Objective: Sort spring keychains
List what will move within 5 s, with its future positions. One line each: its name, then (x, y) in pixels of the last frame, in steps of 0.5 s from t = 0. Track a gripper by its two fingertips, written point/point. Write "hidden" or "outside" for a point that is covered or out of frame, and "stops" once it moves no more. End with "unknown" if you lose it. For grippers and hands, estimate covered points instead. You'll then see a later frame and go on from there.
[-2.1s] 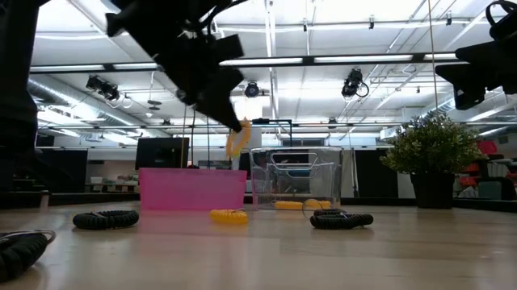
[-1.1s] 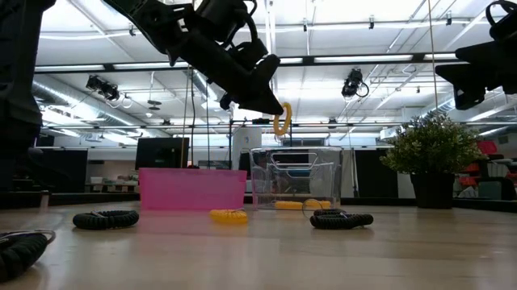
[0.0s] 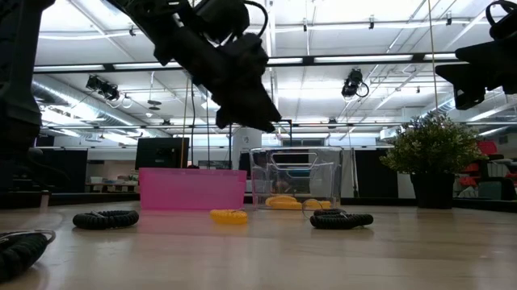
yellow spring keychain: (229, 216) (229, 216) (229, 216) (229, 216) (247, 207) (265, 175) (283, 137) (291, 142) (286, 198) stops
robot's left gripper: (274, 130)/(280, 120) (246, 133)/(242, 124) (236, 191)/(227, 193) (226, 238)/(220, 243) (246, 222)/(246, 222) (287, 156)/(287, 156) (309, 100)/(310, 101) (291, 122)/(294, 124) (270, 129)/(276, 132) (235, 118)/(234, 116) (215, 107)/(206, 103)

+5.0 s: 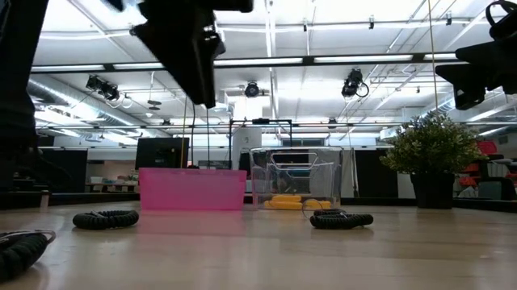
black spring keychain: (15, 255) (15, 255) (15, 255) (17, 255) (35, 248) (115, 210) (195, 172) (206, 141) (217, 110) (182, 128) (181, 145)
robot's left gripper: (215, 107)/(206, 103) (161, 150)/(142, 152) (112, 137)/(73, 121) (23, 192)/outside (51, 285)/outside (50, 288)/outside (191, 171)/(191, 171) (197, 101)/(197, 101) (215, 104)/(215, 105) (166, 123)/(167, 123) (177, 141)/(178, 142)

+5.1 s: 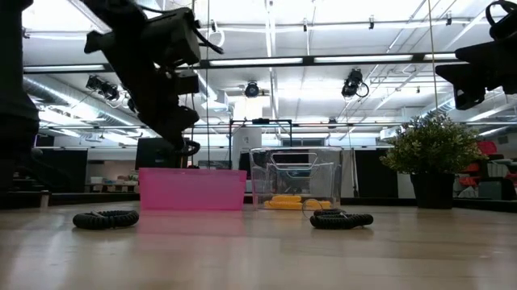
black spring keychain: (183, 148) (182, 172) (181, 195) (180, 205) stops
black spring keychain: (106, 219) (106, 219) (106, 219) (106, 219) (106, 219) (106, 219) (106, 219) (113, 218) (170, 189) (204, 172) (192, 142)
robot's left gripper: (180, 145)/(181, 145) (184, 150)/(186, 151) (180, 155)/(188, 158) (179, 147)/(181, 143) (152, 143)/(143, 132) (121, 198)/(101, 192) (128, 236)/(117, 236) (119, 237)/(118, 237) (182, 190)/(182, 191) (213, 167)/(213, 167) (201, 138)/(202, 138)

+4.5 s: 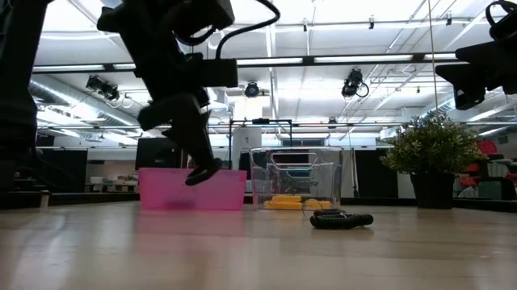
black spring keychain: (204, 172) (192, 142) (179, 134) (178, 141) (190, 179) (197, 203) stops
robot's left gripper: (213, 167)/(213, 167) (201, 138)/(202, 138) (180, 123)/(181, 123) (175, 131)/(177, 134) (171, 133)/(177, 142) (180, 138)/(186, 145) (238, 128)/(241, 123) (267, 120)/(267, 115) (306, 166)/(308, 169) (334, 194)/(339, 203) (336, 211)/(340, 222)

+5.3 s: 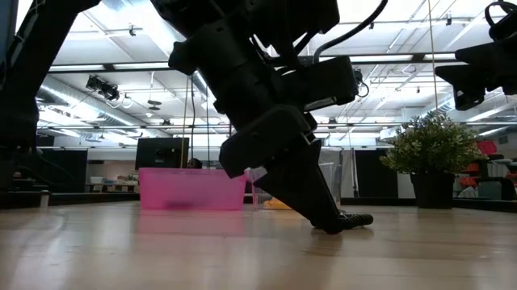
black spring keychain: (342, 221) (339, 221) (312, 211) (249, 186) (211, 156) (194, 137) (197, 149) (198, 202) stops
robot's left gripper: (338, 229)/(343, 243) (327, 249)/(331, 250) (313, 241)/(313, 241) (250, 186)/(250, 186) (207, 154)/(207, 155) (191, 136)/(191, 136) (194, 131)/(197, 138) (217, 137)/(223, 148) (291, 151)/(292, 159) (303, 188)/(304, 201) (314, 203)/(315, 218)

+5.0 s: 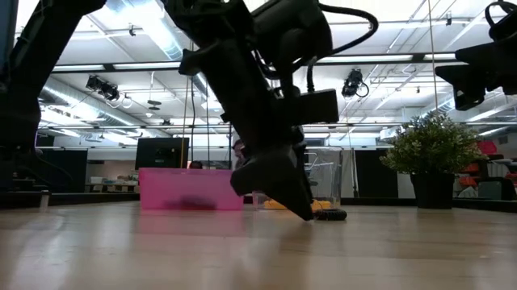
black spring keychain: (330, 214) (330, 214) (313, 213) (277, 184) (242, 124) (199, 107) (185, 122) (184, 137) (190, 149) (182, 175) (174, 198)
robot's left gripper: (312, 204)/(313, 219) (314, 207)/(316, 216) (291, 213)/(291, 213) (268, 167)/(268, 167) (232, 105)/(232, 105) (190, 92)/(190, 92) (161, 110)/(161, 110) (181, 120)/(181, 120) (179, 130)/(180, 130) (187, 123)/(193, 123) (206, 114)/(208, 110)

